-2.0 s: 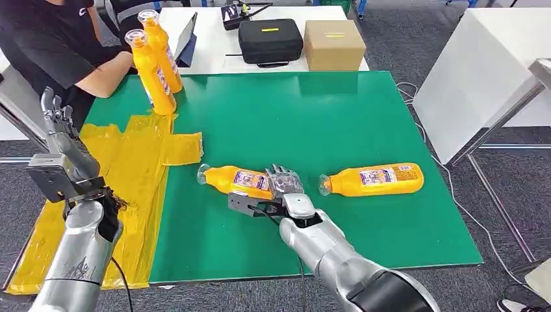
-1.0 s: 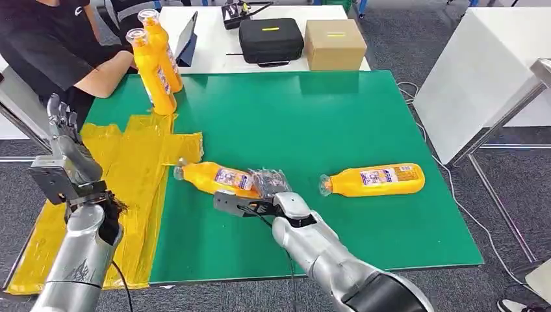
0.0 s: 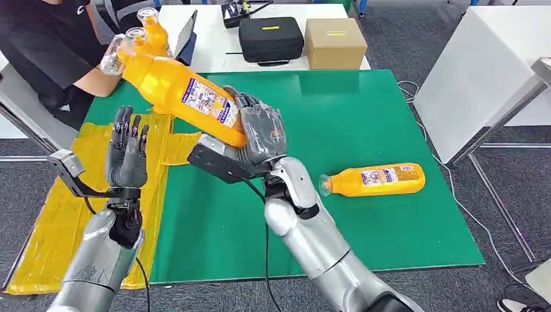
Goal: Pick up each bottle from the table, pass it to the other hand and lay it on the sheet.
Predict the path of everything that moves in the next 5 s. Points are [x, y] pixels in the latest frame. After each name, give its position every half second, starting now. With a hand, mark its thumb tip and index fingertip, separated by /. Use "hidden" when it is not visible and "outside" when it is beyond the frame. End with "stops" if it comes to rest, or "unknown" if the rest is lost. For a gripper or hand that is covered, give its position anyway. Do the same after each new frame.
orange juice bottle: [184, 95] [173, 113] [169, 125] [169, 131] [160, 143] [150, 155] [145, 159] [145, 161] [151, 159] [141, 163] [142, 159]
left robot hand: [129, 147]/[121, 107] [151, 141]/[134, 107] [165, 139]/[142, 108] [166, 142]/[143, 109] [166, 149]/[144, 111] [166, 155]/[146, 113] [162, 159]/[148, 128] [162, 162]/[148, 131] [166, 155]/[149, 125] [168, 164]/[143, 130] [168, 159]/[146, 134]
right robot hand: [226, 142]/[226, 88] [209, 152]/[211, 105] [200, 160]/[203, 116] [199, 165]/[202, 122] [194, 174]/[194, 130] [189, 183]/[186, 138] [188, 187]/[182, 142] [188, 190]/[182, 145] [179, 202]/[189, 147] [207, 165]/[232, 118] [219, 156]/[245, 110]

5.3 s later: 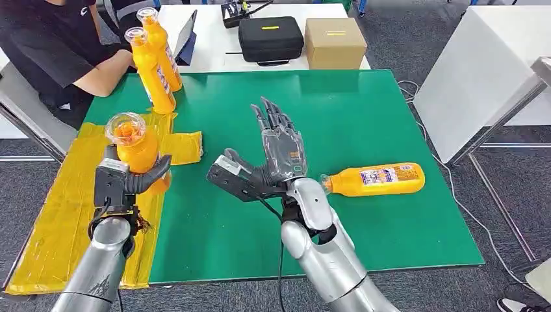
orange juice bottle: [142, 156] [167, 172] [164, 184] [158, 195] [169, 200] [179, 190] [188, 170] [164, 151] [132, 133] [99, 109] [80, 65]
left robot hand: [169, 156]/[148, 136] [184, 184]/[189, 148] [184, 196]/[191, 160] [179, 207]/[184, 173] [191, 211]/[198, 181] [202, 213]/[205, 181] [211, 216]/[207, 174] [159, 208]/[161, 163] [92, 197]/[103, 150] [40, 179]/[58, 132] [46, 140]/[65, 101]
right robot hand: [226, 151]/[252, 105] [232, 153]/[257, 108] [232, 155]/[257, 110] [233, 165]/[256, 120] [236, 174]/[257, 126] [236, 179]/[256, 129] [234, 181]/[253, 129] [268, 197]/[284, 144] [309, 216]/[324, 162] [354, 231]/[365, 175] [395, 220]/[403, 169]
human hand: [136, 51]/[146, 60] [136, 51]/[146, 60] [136, 51]/[146, 60] [136, 51]/[146, 60] [136, 51]/[146, 60] [126, 39]/[136, 48] [108, 19]/[118, 28] [99, 40]/[105, 53] [91, 70]/[93, 89] [82, 92]/[85, 112] [81, 77]/[102, 84]

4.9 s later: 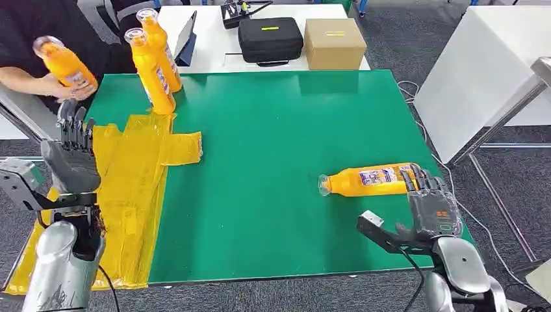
orange juice bottle: [69, 68] [124, 53] stops
orange juice bottle: [375, 180] [375, 180] [370, 178] [370, 176] [370, 176] [370, 175] [369, 175] [368, 177] [359, 173] [330, 143] [315, 72]
left robot hand: [44, 142]/[63, 103] [57, 134]/[76, 93] [62, 126]/[81, 88] [61, 127]/[80, 89] [60, 126]/[78, 88] [58, 125]/[77, 87] [55, 128]/[72, 89] [52, 132]/[68, 93] [49, 136]/[66, 96] [48, 141]/[66, 102] [44, 140]/[63, 102]
right robot hand: [397, 226]/[402, 171] [387, 198]/[406, 160] [382, 184]/[392, 151] [380, 183]/[387, 152] [382, 184]/[390, 156] [382, 184]/[391, 156] [382, 185]/[391, 158] [379, 186]/[386, 158] [372, 183]/[378, 156] [347, 157]/[351, 126] [337, 96]/[343, 58]
human hand: [69, 79]/[93, 86] [131, 70]/[140, 76] [108, 58]/[114, 64] outside outside outside outside outside outside outside outside

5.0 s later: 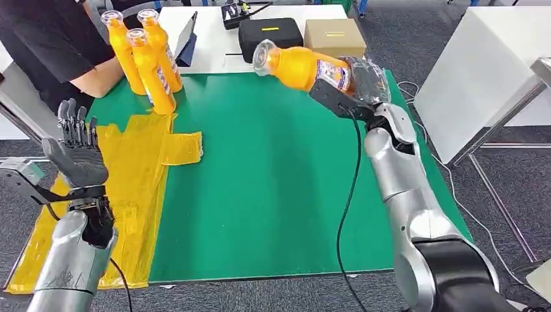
orange juice bottle: [315, 72] [226, 74] [193, 100] [168, 104] [157, 98] [155, 95] [154, 94] [153, 97] [152, 99] [153, 107] [153, 114]
left robot hand: [44, 140]/[63, 102] [110, 134]/[93, 97] [146, 129]/[103, 92] [152, 122]/[105, 86] [153, 118]/[107, 84] [158, 115]/[114, 82] [158, 112]/[114, 81] [158, 112]/[121, 78] [158, 112]/[127, 76] [159, 113]/[135, 76] [159, 114]/[142, 76]
right robot hand: [337, 96]/[343, 58] [253, 102]/[257, 65] [224, 130]/[231, 91] [201, 140]/[211, 104] [193, 134]/[203, 99] [191, 131]/[202, 96] [189, 130]/[201, 96] [191, 128]/[203, 93] [193, 127]/[204, 91] [191, 136]/[201, 99] [189, 145]/[198, 107]

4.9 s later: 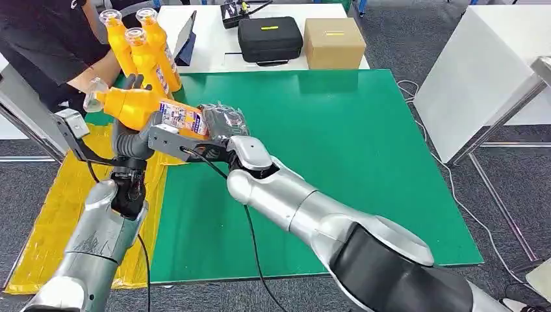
orange juice bottle: [153, 114] [150, 117] [147, 120] [146, 124] [141, 143] [129, 149] [103, 149] [95, 163] [133, 184] [155, 203] [180, 186]
left robot hand: [159, 113]/[140, 76] [159, 116]/[148, 81] [156, 119]/[150, 94] [155, 123]/[149, 99] [149, 135]/[138, 109] [142, 139]/[122, 114] [132, 162]/[127, 122] [131, 177]/[136, 134] [162, 198]/[173, 167] [179, 220]/[191, 187] [198, 228]/[191, 183]
right robot hand: [189, 144]/[199, 106] [185, 149]/[194, 111] [182, 151]/[190, 113] [181, 149]/[189, 108] [184, 129]/[200, 81] [213, 95]/[233, 51] [214, 86]/[232, 43] [191, 82]/[205, 37] [180, 85]/[191, 40] [173, 91]/[183, 47] [164, 105]/[170, 57]
human hand: outside outside outside outside outside outside outside outside outside [110, 44]/[121, 51] [121, 122]/[119, 132]

